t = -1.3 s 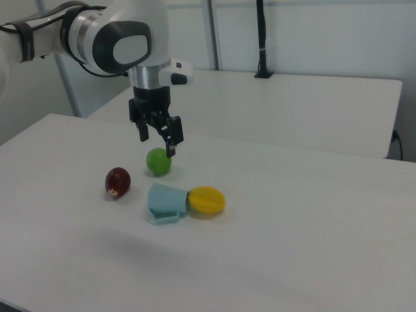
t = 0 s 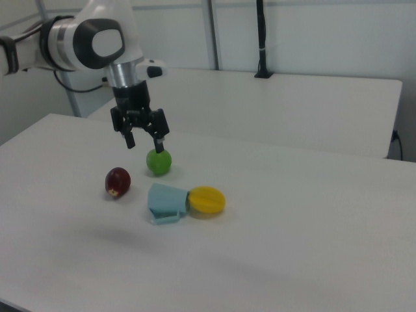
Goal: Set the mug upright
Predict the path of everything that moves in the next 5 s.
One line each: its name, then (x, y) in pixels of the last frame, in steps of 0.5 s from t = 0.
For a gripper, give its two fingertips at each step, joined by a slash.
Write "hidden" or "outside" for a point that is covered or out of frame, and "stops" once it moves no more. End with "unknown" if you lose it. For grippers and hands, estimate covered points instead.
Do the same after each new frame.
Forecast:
light blue mug: (168, 202) (168, 202) (168, 202) (168, 202) (168, 202) (168, 202) (168, 202) (170, 201) (166, 197) (159, 194) (153, 190)
black robot gripper: (131, 148)/(160, 152) (130, 154)/(158, 155) (130, 160)/(157, 157) (135, 175)/(159, 169) (139, 190)/(162, 180) (144, 192)/(165, 185) (149, 194)/(168, 189) (161, 189)/(169, 187) (162, 186)/(166, 186) (159, 184)/(163, 185) (156, 183)/(159, 185)

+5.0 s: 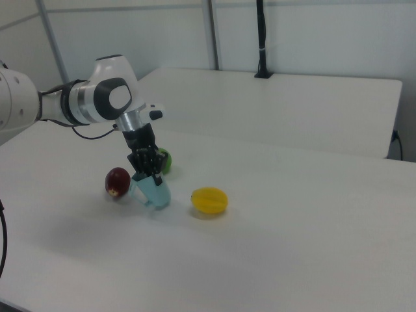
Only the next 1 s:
black robot gripper: (155, 183)/(159, 185) (152, 169)/(165, 175) (148, 156)/(171, 166)

